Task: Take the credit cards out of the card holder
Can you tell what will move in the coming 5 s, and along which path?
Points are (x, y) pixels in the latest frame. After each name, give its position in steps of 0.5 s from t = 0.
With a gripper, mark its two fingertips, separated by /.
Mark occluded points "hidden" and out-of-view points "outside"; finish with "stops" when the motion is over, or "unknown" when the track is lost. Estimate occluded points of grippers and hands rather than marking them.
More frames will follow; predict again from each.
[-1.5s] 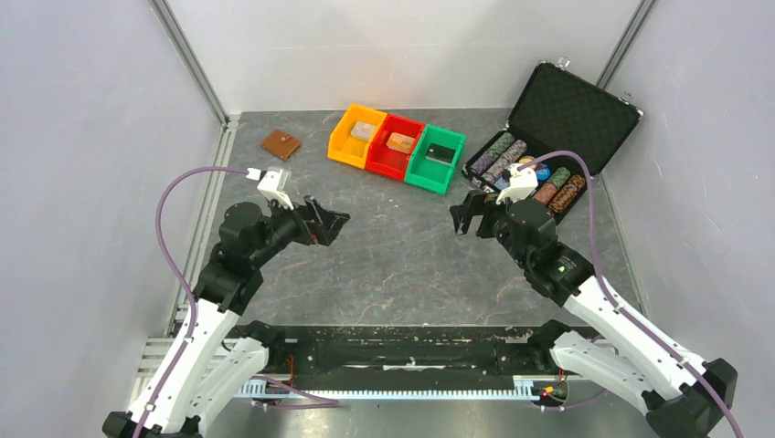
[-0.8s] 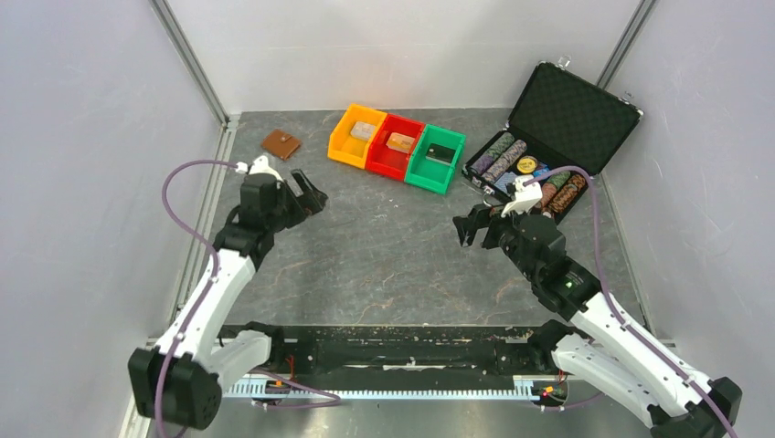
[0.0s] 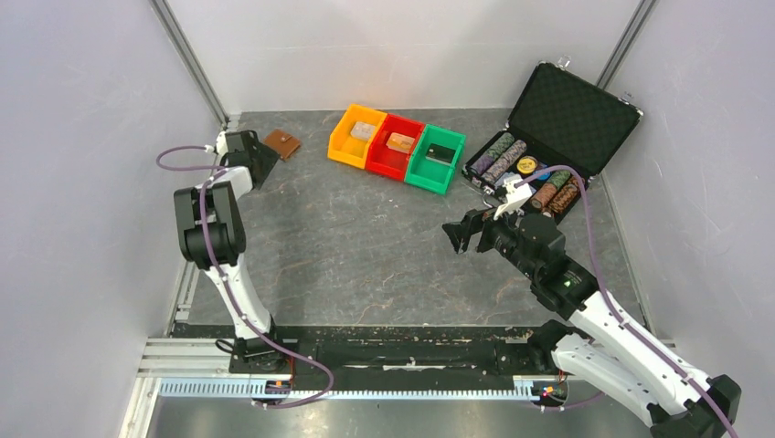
brown leather card holder: (281, 144) (282, 143) (284, 143) (288, 146) (289, 150) (289, 150) (289, 150) (289, 150) (294, 151) (295, 150) (298, 158)
robot's left gripper: (265, 175)/(276, 156) (268, 159)/(277, 142) (276, 151)/(277, 149) (278, 154)/(278, 154) (280, 172)/(280, 172) (271, 148)/(277, 135) (264, 147)/(270, 131) (269, 144)/(275, 128) (276, 157)/(282, 146) (280, 161)/(282, 157) (283, 163)/(283, 163)

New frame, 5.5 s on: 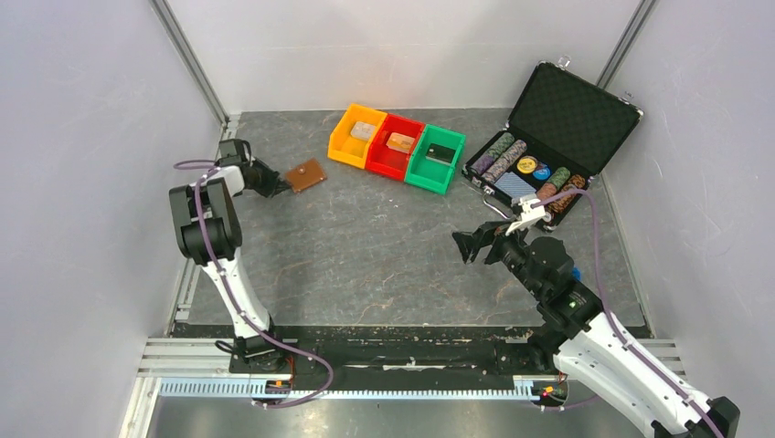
brown leather card holder: (305, 175) (356, 219) (389, 263) (397, 275) (397, 275) (397, 275) (397, 275) (400, 270) stops
robot's left gripper: (292, 186)/(292, 186) (337, 225)/(337, 225) (372, 265)/(372, 265) (361, 244)/(381, 241) (312, 232)/(345, 231) (297, 228)/(332, 226) (300, 229)/(335, 227) (302, 229)/(337, 228) (303, 229)/(337, 228) (292, 223)/(327, 221) (294, 225)/(329, 223)
robot's right gripper: (454, 232)/(484, 223) (458, 240)/(489, 230) (456, 253)/(481, 243) (440, 268)/(457, 260) (400, 269)/(415, 258) (394, 270)/(407, 257) (396, 271)/(407, 260) (404, 264)/(404, 264) (394, 263)/(401, 256) (394, 264)/(403, 252) (401, 256)/(403, 253)

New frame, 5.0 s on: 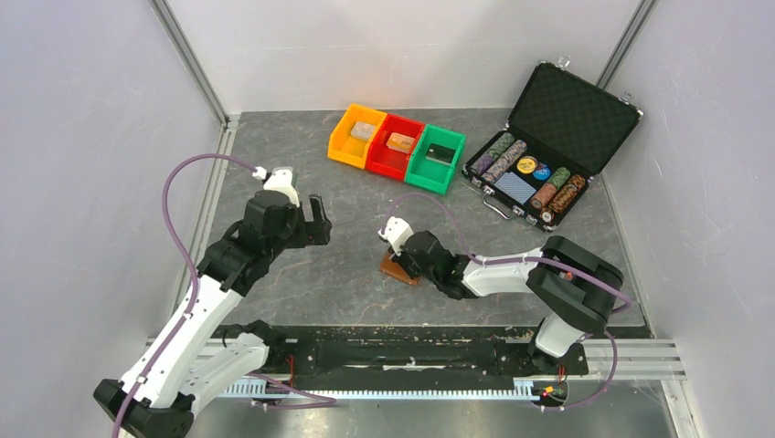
brown leather card holder: (402, 269) (401, 271) (399, 271) (398, 270) (397, 271) (394, 272) (389, 274) (381, 278) (392, 278) (405, 278) (403, 279)
robot's left gripper: (294, 225)/(329, 223) (309, 235)/(342, 234) (318, 244)/(350, 243) (322, 245)/(352, 244) (329, 253)/(358, 250) (343, 261)/(370, 256) (353, 266)/(378, 260) (359, 270)/(377, 265) (357, 271)/(375, 266) (365, 270)/(384, 264) (373, 272)/(393, 266)
robot's right gripper: (401, 256)/(403, 253) (399, 264)/(400, 263) (400, 270)/(415, 260) (405, 259)/(407, 258) (408, 262)/(408, 262) (406, 259)/(407, 259) (403, 261)/(404, 261) (412, 263)/(412, 263) (440, 277)/(440, 277) stops

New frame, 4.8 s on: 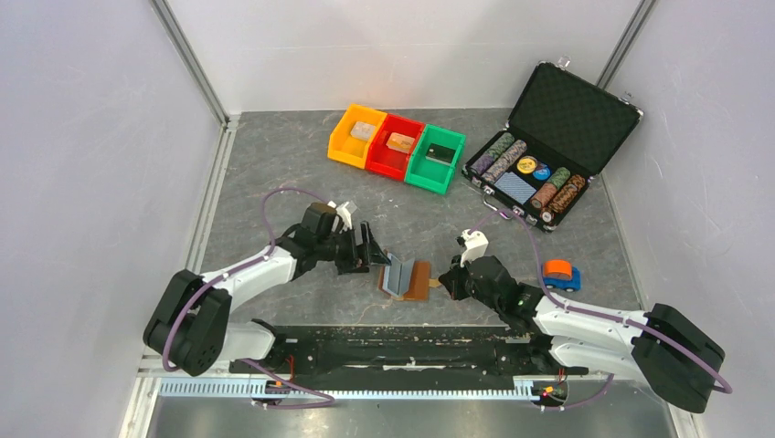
robot's left gripper: (369, 269)/(389, 263) (380, 277)/(388, 275) (385, 274)/(385, 274) (384, 275)/(384, 275) (385, 277)/(385, 277) (360, 284)/(374, 281) (376, 268)/(382, 267) (375, 286)/(377, 286) stops
robot's right gripper: (441, 277)/(441, 277) (441, 276)/(441, 276) (427, 267)/(433, 265) (398, 272)/(401, 271) (403, 284)/(406, 283) (412, 290)/(415, 289) (405, 285)/(408, 283) (401, 284)/(404, 283) stops

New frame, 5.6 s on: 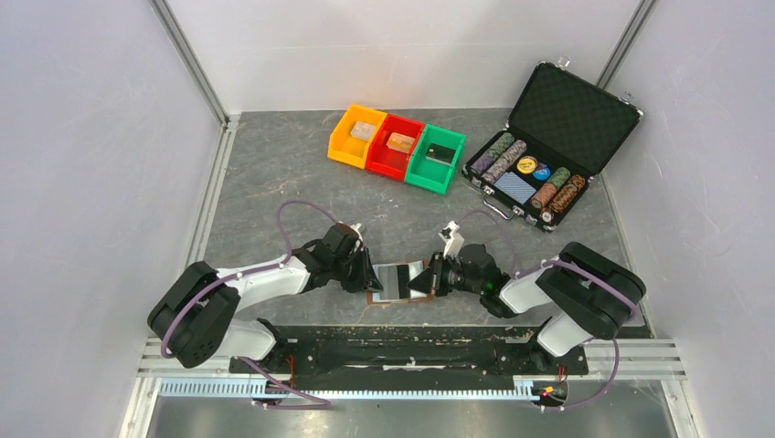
brown leather card holder: (400, 282) (395, 278) (384, 276) (386, 273) (384, 272) (383, 272) stops
black credit card: (398, 282) (407, 274) (409, 264) (415, 249) (423, 237) (423, 236) (417, 235) (412, 234) (411, 236) (411, 231) (414, 230)
robot's left gripper: (378, 289)/(381, 288) (374, 284)/(386, 282) (374, 262)/(391, 260) (379, 240)/(400, 239) (389, 227)/(410, 219) (403, 237)/(418, 228) (409, 232)/(409, 232) (400, 231)/(400, 231) (398, 238)/(398, 238) (398, 231)/(398, 231) (400, 231)/(400, 231)
robot's right gripper: (408, 284)/(408, 284) (416, 277)/(416, 277) (419, 269)/(419, 269) (424, 257)/(424, 257) (432, 240)/(432, 240) (428, 245)/(428, 245) (426, 258)/(438, 243) (424, 243)/(438, 229) (419, 243)/(427, 235) (424, 242)/(427, 235) (427, 241)/(429, 237)

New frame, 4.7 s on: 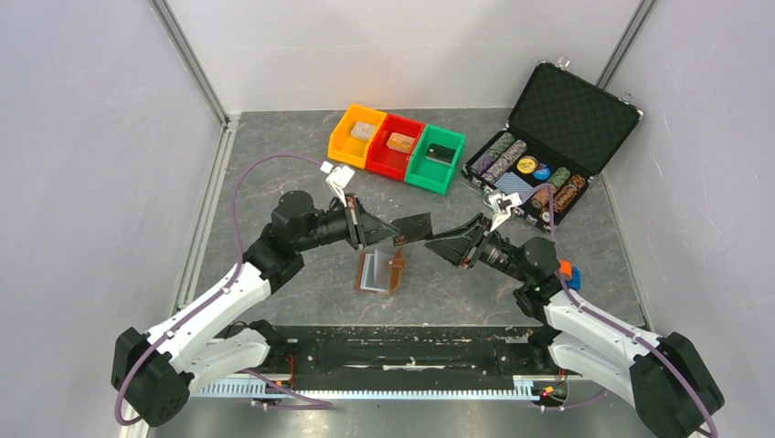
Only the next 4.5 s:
black credit card: (412, 229) (415, 231) (416, 220) (423, 182) (435, 150) stops
robot's left gripper: (399, 230)/(399, 230) (400, 232)/(400, 232) (389, 233)/(402, 237) (331, 217)/(362, 225) (327, 232)/(358, 240) (325, 230)/(356, 239) stops
robot's right gripper: (425, 242)/(427, 238) (429, 238)/(430, 235) (433, 232)/(433, 232) (436, 184)/(436, 184) (443, 154)/(443, 154) (444, 145)/(444, 145) (445, 144)/(445, 144) (443, 144)/(444, 146) (452, 133)/(457, 137) (448, 133)/(453, 135)

